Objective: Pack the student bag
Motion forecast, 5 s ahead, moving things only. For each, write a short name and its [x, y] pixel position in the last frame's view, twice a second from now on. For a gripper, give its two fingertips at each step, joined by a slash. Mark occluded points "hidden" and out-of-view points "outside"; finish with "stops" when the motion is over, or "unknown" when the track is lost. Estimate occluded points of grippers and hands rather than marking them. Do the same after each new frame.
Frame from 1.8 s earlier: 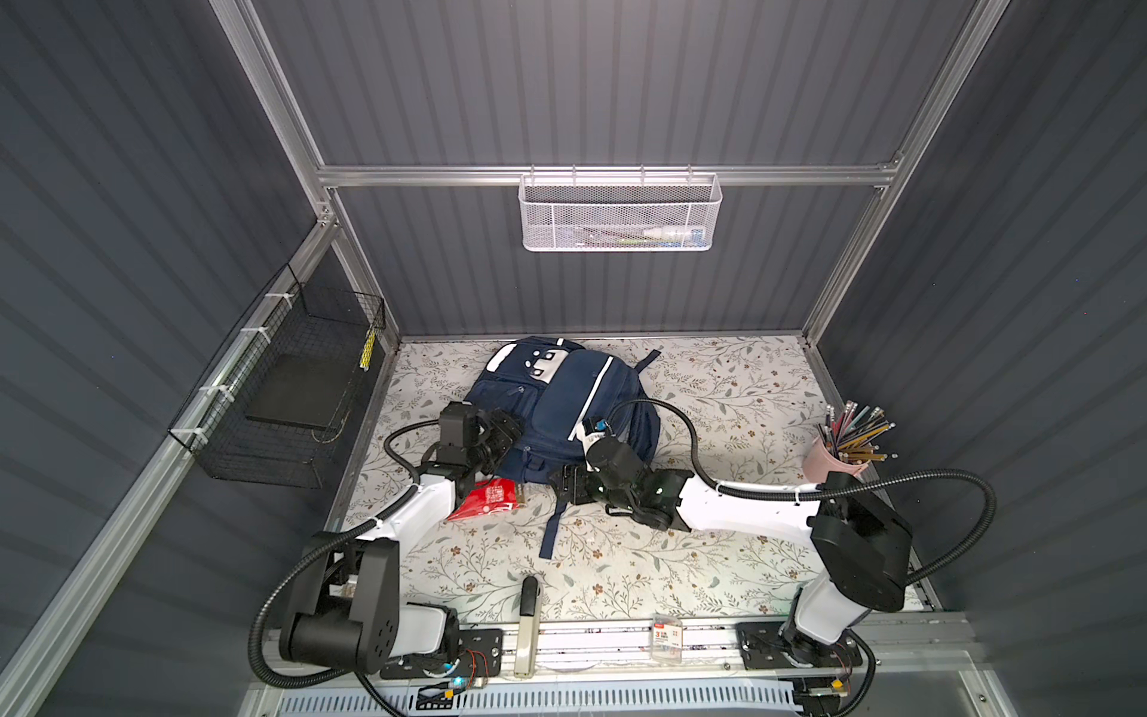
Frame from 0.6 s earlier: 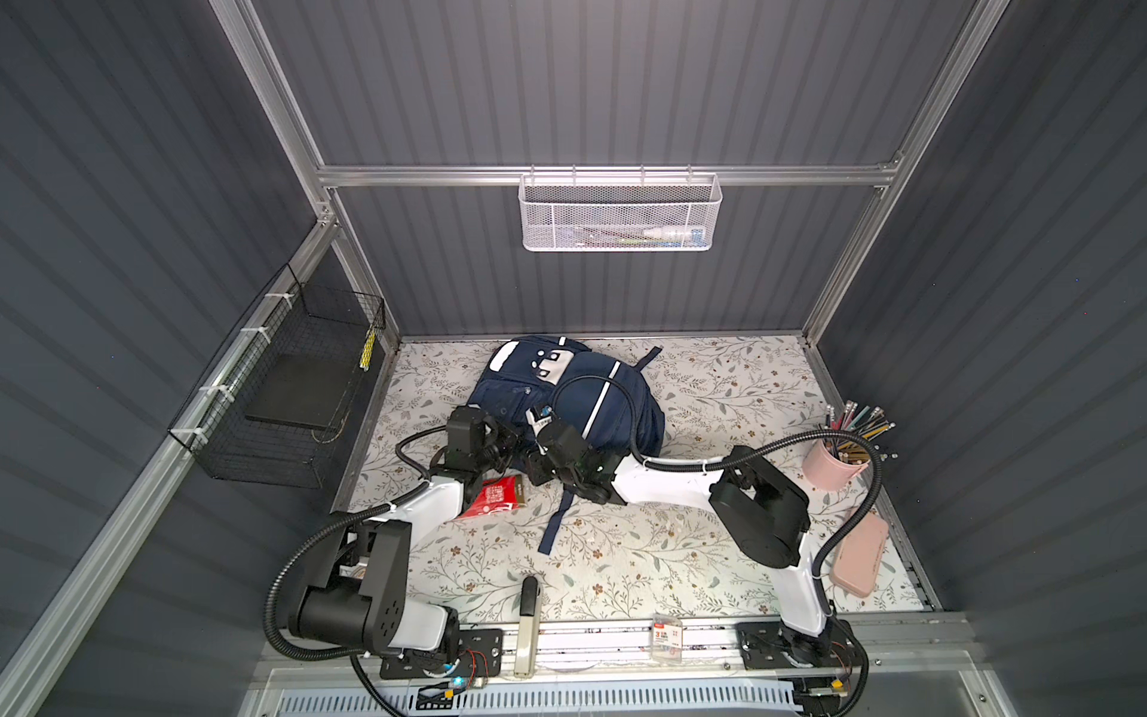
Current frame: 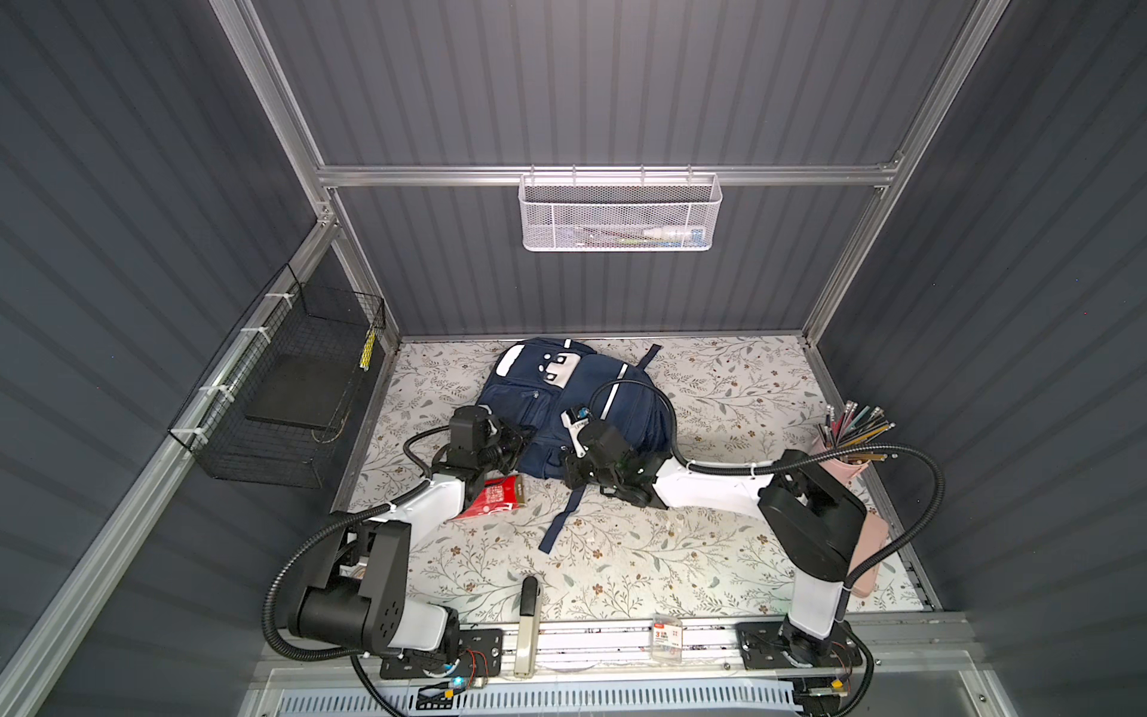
navy blue backpack: [575, 410] [575, 412] [595, 418] [624, 432] stops
robot's left gripper: [532, 433]/[534, 429] [531, 432]/[533, 428] [546, 433]/[553, 419] [548, 435]/[566, 407] [574, 451]/[576, 448] [562, 443]/[564, 441] [557, 432]/[571, 415] [565, 451]/[586, 429] [569, 431]/[570, 429] [568, 428]/[570, 427] [558, 427]/[578, 413]
robot's right gripper: [561, 454]/[562, 453] [617, 463]/[618, 462] [653, 467]/[655, 466] [596, 490]/[598, 490] [573, 483]/[574, 482] [641, 480]/[643, 479] [671, 464]/[672, 464] [629, 489]/[631, 488] [630, 481]/[631, 481] [677, 442]/[679, 442] [681, 461]/[683, 460]

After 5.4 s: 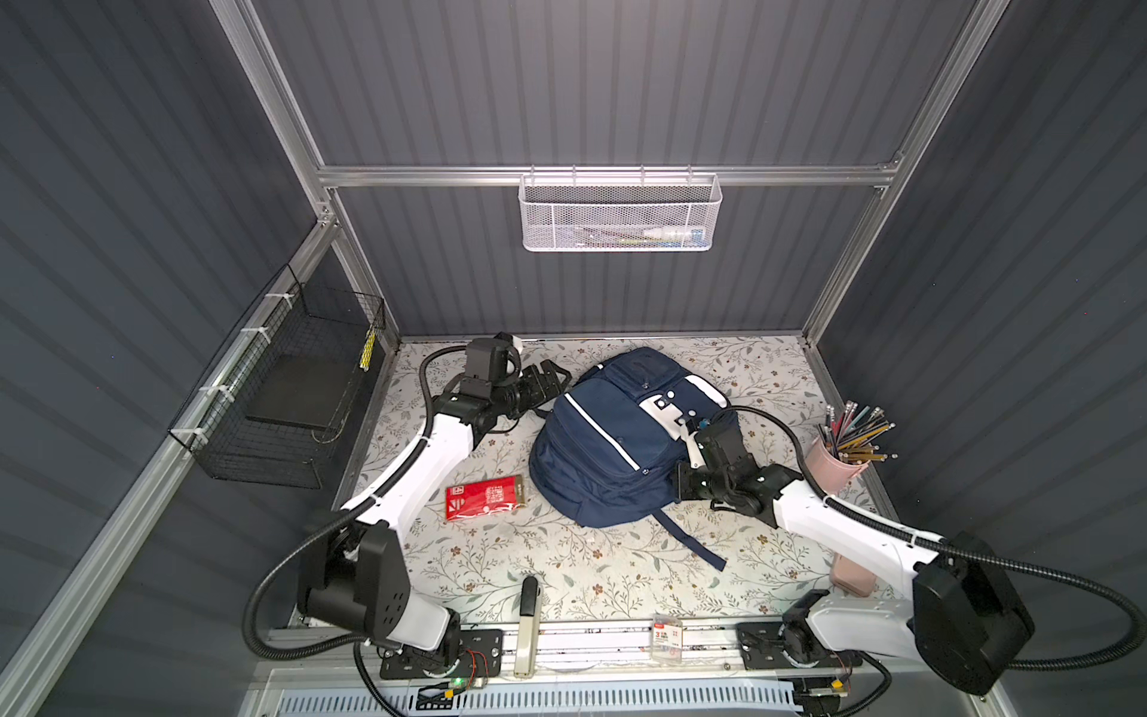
robot's left gripper: [542, 394]/[572, 377] [603, 463]/[634, 454] [612, 464]/[633, 457] [626, 487]/[649, 477] [613, 484]/[633, 473] [611, 476]/[620, 471] [606, 479]/[626, 467] [617, 474]/[618, 474] [597, 469]/[599, 469] [584, 462]/[585, 462] [593, 467]/[594, 467]
robot's right gripper: [667, 475]/[672, 475] [687, 474]/[691, 474] [674, 439]/[697, 440] [643, 448]/[665, 451] [633, 449]/[633, 449] [633, 447]/[633, 447] [633, 446]/[634, 446] [635, 447]/[636, 447] [657, 441]/[657, 441] [651, 437]/[671, 442] [648, 465]/[658, 469]

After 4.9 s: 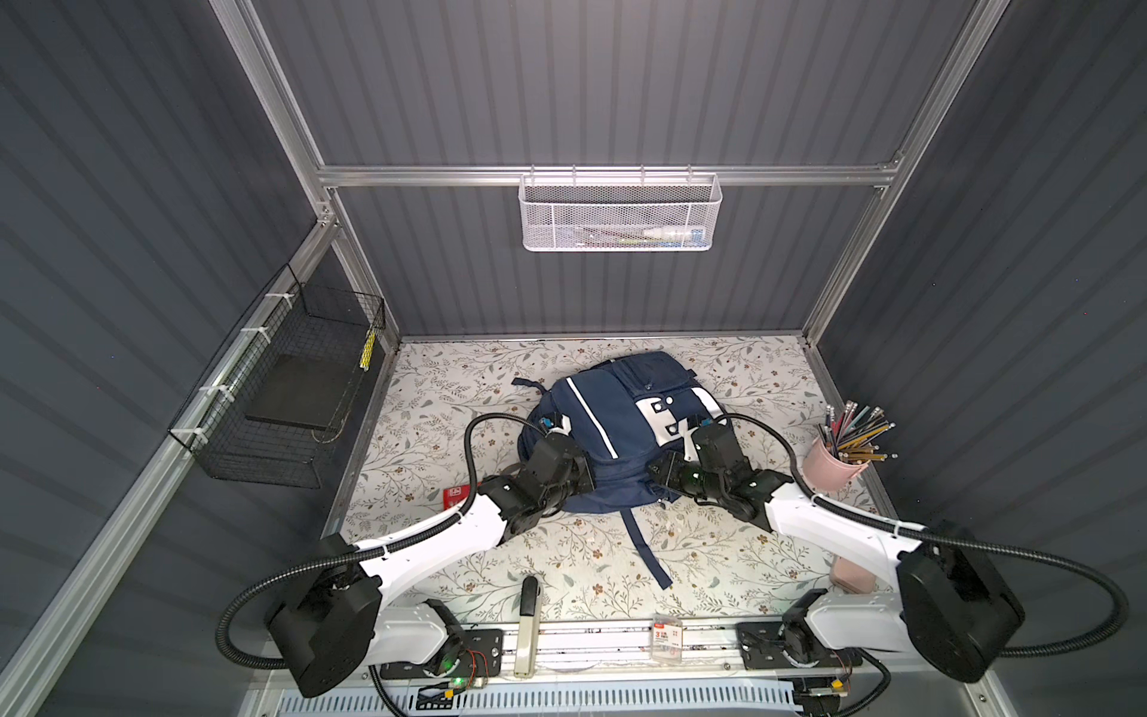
robot's left gripper: [591, 465]/[592, 464] [591, 468]/[593, 467] [594, 472]/[596, 472] [624, 482]/[626, 482] [645, 477]/[647, 477] [618, 469]/[619, 469] [638, 473]/[639, 473] [641, 476]/[643, 476] [592, 454]/[594, 454] [620, 475]/[621, 475] [645, 475]/[647, 474]
robot's right gripper: [646, 464]/[658, 469] [651, 465]/[657, 465] [661, 454]/[665, 454] [693, 435]/[713, 441] [659, 464]/[671, 471] [698, 449]/[698, 449] [664, 442]/[680, 455] [667, 442]/[668, 443] [691, 427]/[691, 428] [693, 419]/[717, 436] [671, 456]/[686, 470]

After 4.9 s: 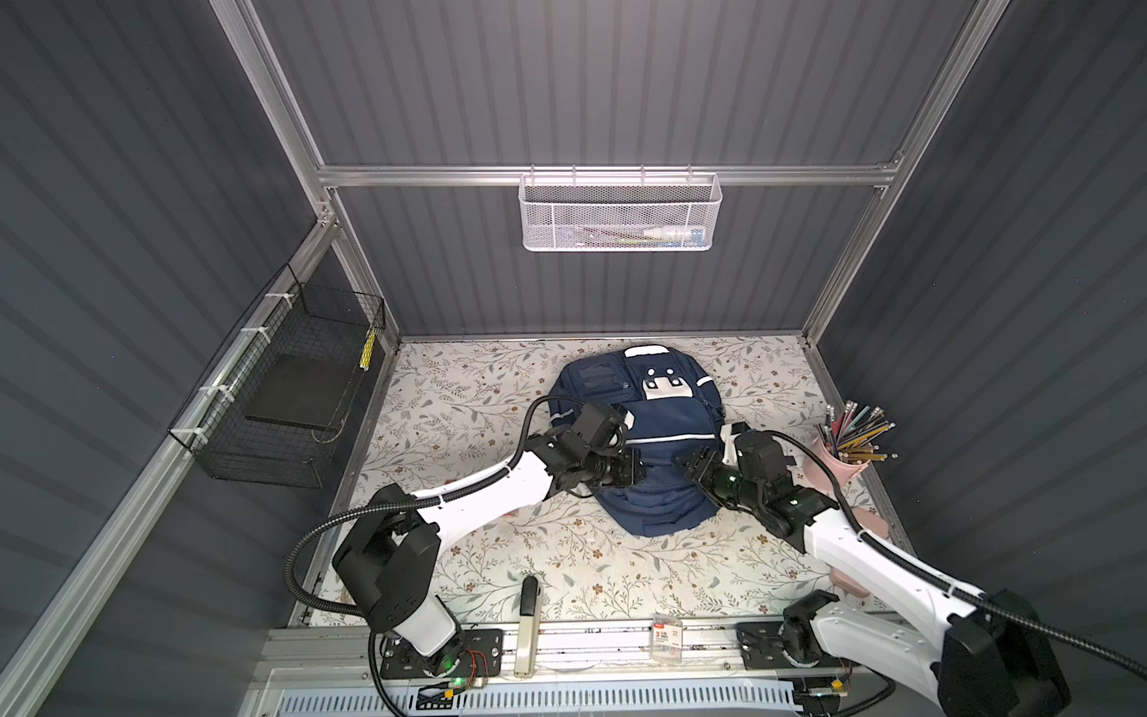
robot's left gripper: [645, 475]/[646, 475] [650, 468]/[651, 468] [654, 464]/[655, 464] [630, 459]/[631, 458] [605, 446]/[606, 446] [613, 446]/[615, 446] [635, 455]/[636, 455] [636, 462]/[637, 462] [626, 469]/[628, 469] [580, 446]/[605, 451] [548, 439]/[580, 436]
robot's right gripper: [673, 457]/[690, 472] [677, 465]/[693, 481] [673, 463]/[688, 481] [696, 461]/[697, 462] [702, 457]/[704, 458] [714, 453]/[730, 466] [678, 479]/[693, 498] [688, 477]/[689, 478] [714, 474]/[714, 475] [722, 469]/[729, 473] [680, 482]/[691, 486]

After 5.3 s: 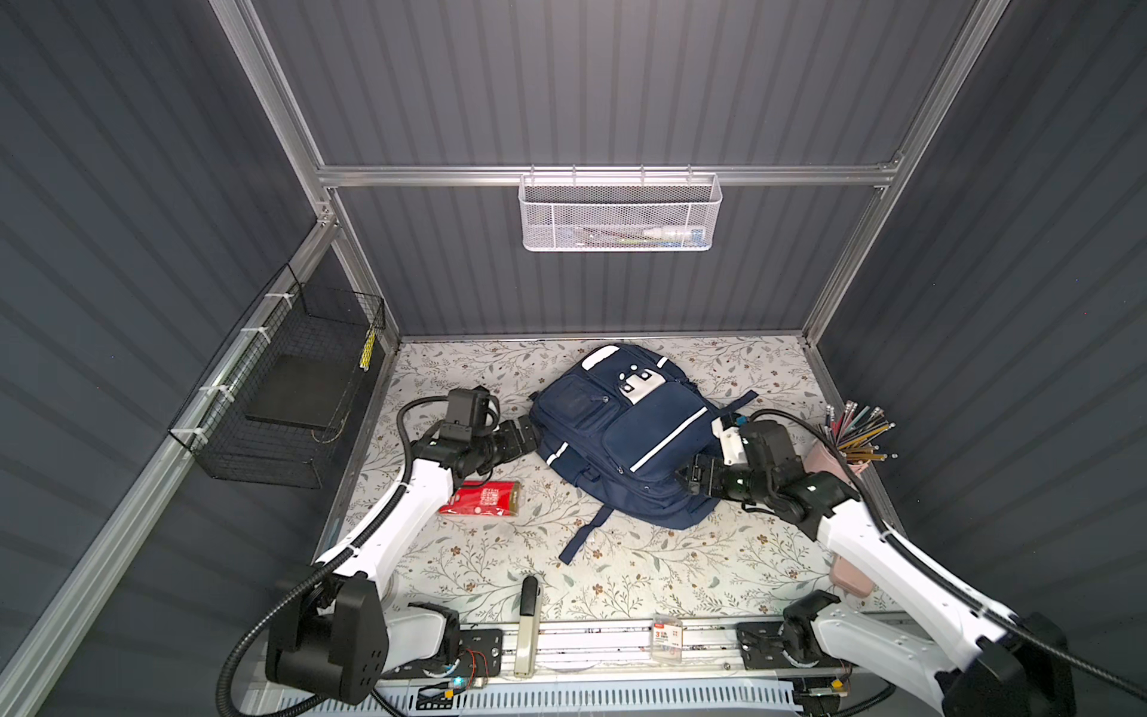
flat red box: [479, 498] [479, 498] [479, 498] [481, 499] [493, 501] [503, 506] [506, 507] [511, 502] [516, 494] [532, 481] [628, 453]
robot's left gripper: [507, 452]/[544, 435] [448, 480]/[483, 452] [428, 495]/[457, 466] [449, 487]/[464, 472] [462, 485]/[473, 471] [465, 472]/[490, 448] [469, 514]/[487, 492] [492, 506]/[501, 490] [497, 504]/[503, 489] [487, 493]/[499, 477] [537, 442]/[560, 435]
robot's right gripper: [673, 470]/[708, 475] [629, 484]/[664, 480] [537, 488]/[568, 486] [511, 492]/[535, 494] [513, 503]/[534, 505] [519, 495]/[545, 491] [517, 501]/[542, 494] [504, 509]/[527, 507] [505, 510]/[514, 511] [520, 501]/[522, 501] [613, 471]/[614, 471]

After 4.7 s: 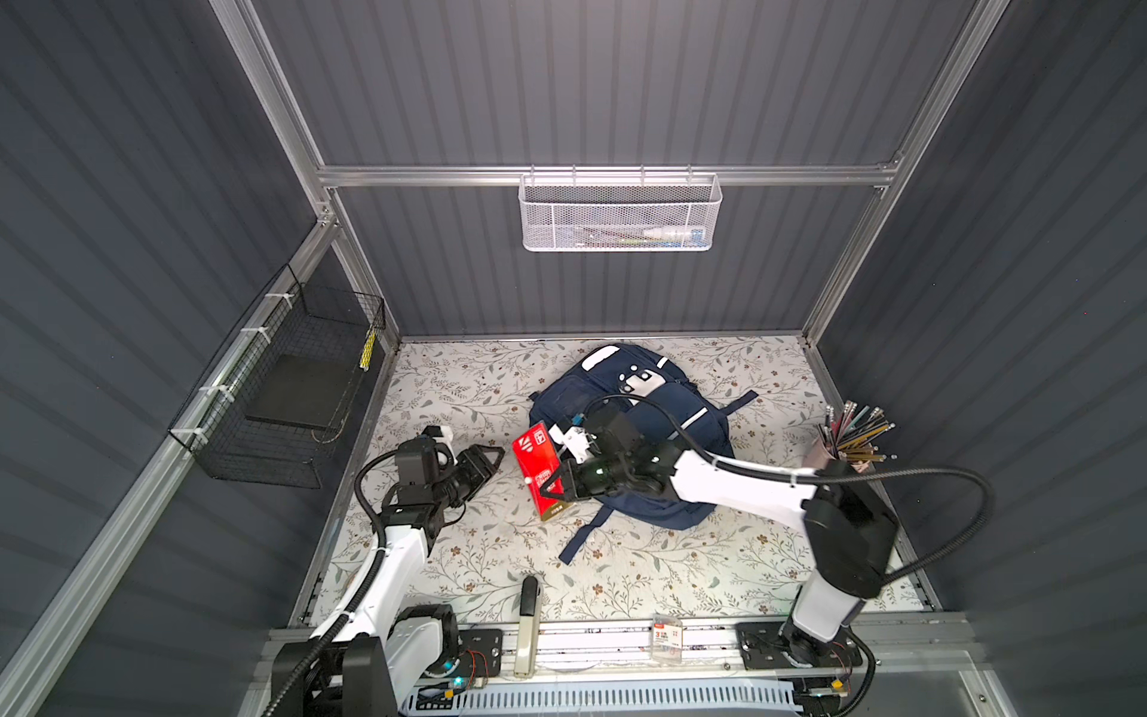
flat red box: [541, 471] [686, 441] [736, 449] [756, 452] [752, 455] [715, 447] [695, 444] [681, 442] [667, 441] hidden hidden
robot's left gripper: [489, 468]/[504, 452] [585, 416]/[620, 423] [663, 445]/[695, 481] [663, 444]/[679, 462] [672, 440]/[673, 441] [675, 429]/[676, 429] [680, 425]/[681, 426] [663, 416]/[664, 416] [663, 422]/[664, 422] [662, 428]/[664, 428] [641, 414]/[683, 418]
robot's right gripper: [542, 490]/[544, 490] [676, 458]/[678, 459] [744, 462]/[746, 464] [741, 465]/[743, 466] [739, 468]/[740, 469] [694, 462]/[695, 463] [654, 434]/[656, 435] [640, 422]/[653, 434] [659, 440]/[671, 448] [642, 432]/[645, 434] [671, 455]/[693, 467]

